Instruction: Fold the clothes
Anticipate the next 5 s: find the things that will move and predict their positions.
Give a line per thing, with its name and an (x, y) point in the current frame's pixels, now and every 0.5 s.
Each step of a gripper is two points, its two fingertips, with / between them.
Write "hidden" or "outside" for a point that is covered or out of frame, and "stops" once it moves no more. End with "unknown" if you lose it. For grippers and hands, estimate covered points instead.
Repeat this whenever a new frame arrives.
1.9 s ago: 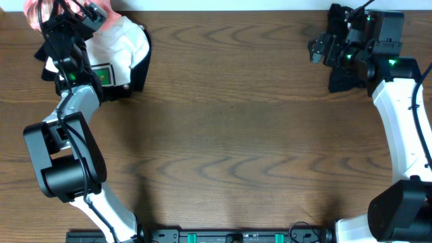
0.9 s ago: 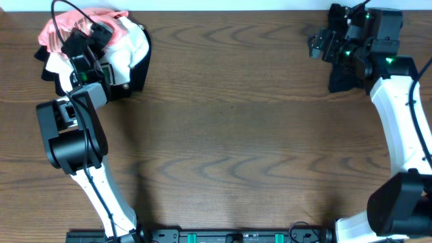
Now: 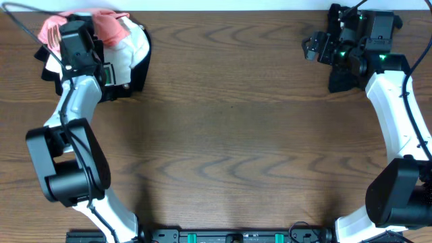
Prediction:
pink printed t-shirt: (81, 28) (81, 29) (81, 29) (81, 30) (81, 30) (82, 29) (82, 29) (83, 29) (86, 31) (89, 32) (92, 32)
robot's left gripper: (71, 41)/(85, 41) (92, 52)/(106, 45) (87, 36)/(97, 24) (98, 30)/(109, 19) (109, 32)/(119, 22) (113, 27)/(113, 27) (122, 22)/(123, 21) (128, 42)/(132, 39) (127, 45)/(136, 38) (105, 38)/(123, 38) (82, 41)/(100, 39)
robot's right gripper: (303, 43)/(331, 51) (292, 45)/(321, 51) (289, 46)/(318, 51) (289, 48)/(318, 53) stops

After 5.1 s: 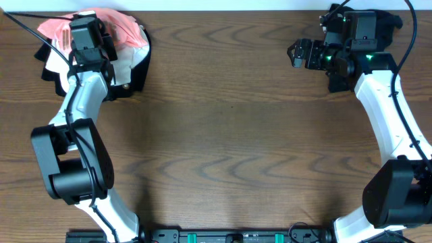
pink printed t-shirt: (92, 32) (93, 32) (93, 33) (97, 38) (99, 42) stops
robot's left gripper: (86, 41)/(103, 39) (93, 38)/(105, 35) (100, 44)/(101, 44) (97, 62)/(98, 62) (92, 74)/(99, 72) (64, 28)/(79, 23) (85, 32)/(105, 26) (87, 35)/(108, 30) (73, 20)/(96, 15) (75, 42)/(97, 37) (47, 24)/(72, 17)

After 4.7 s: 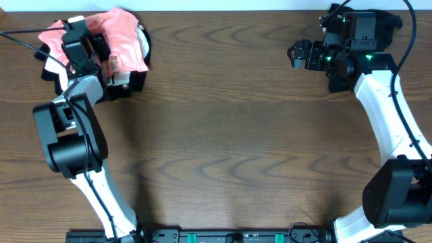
robot's left gripper: (71, 39)/(94, 34) (47, 27)/(72, 20) (59, 44)/(84, 37) (27, 30)/(63, 18) (35, 42)/(75, 27) (87, 69)/(122, 55) (104, 104)/(136, 89) (102, 98)/(138, 89) (107, 106)/(145, 108) (118, 129)/(153, 131) (122, 135)/(155, 136)
robot's right gripper: (288, 52)/(317, 55) (288, 52)/(317, 56) (288, 52)/(317, 56) (290, 43)/(320, 44) (306, 43)/(344, 33) (326, 52)/(372, 41) (326, 57)/(371, 46) (322, 79)/(365, 69) (322, 85)/(364, 76) stops

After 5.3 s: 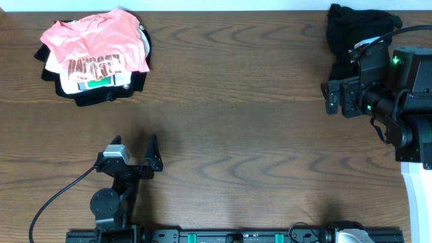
robot's right gripper: (322, 85)/(364, 76) (322, 85)/(364, 76) (322, 81)/(365, 72) (318, 101)/(361, 90) (308, 136)/(345, 127) (308, 139)/(346, 131) stops

